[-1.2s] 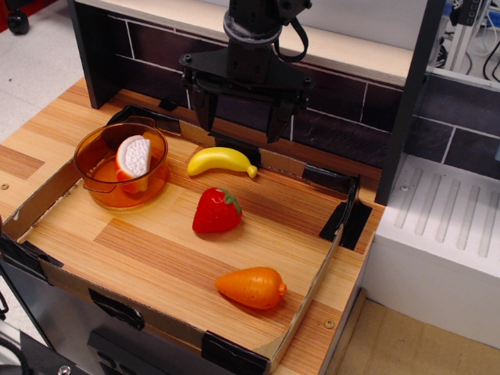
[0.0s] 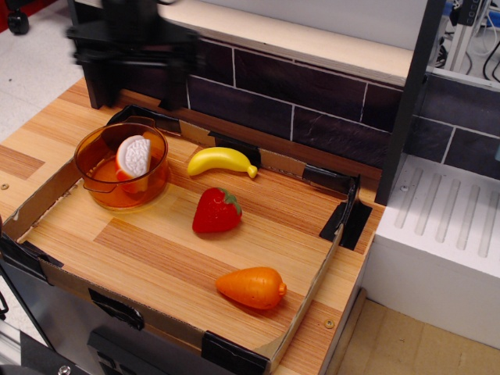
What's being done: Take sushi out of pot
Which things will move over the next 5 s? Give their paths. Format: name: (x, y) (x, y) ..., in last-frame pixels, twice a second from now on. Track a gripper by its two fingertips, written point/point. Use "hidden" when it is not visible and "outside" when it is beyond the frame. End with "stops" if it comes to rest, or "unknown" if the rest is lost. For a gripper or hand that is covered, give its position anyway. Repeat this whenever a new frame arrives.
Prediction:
salmon sushi piece: (134, 162) (134, 162) (134, 162) (133, 163) (133, 163) (121, 157) (115, 120) (161, 120) (241, 144) (269, 181) (285, 203)
black robot gripper: (108, 105)/(173, 108) (90, 126)/(151, 123) (83, 147)/(142, 141) (92, 165)/(152, 159) (93, 173)/(152, 167) (97, 169)/(142, 165) (91, 133)/(136, 129) (136, 130)/(182, 130) (215, 150)/(263, 157) (243, 187)/(291, 194) (259, 209)/(308, 216)

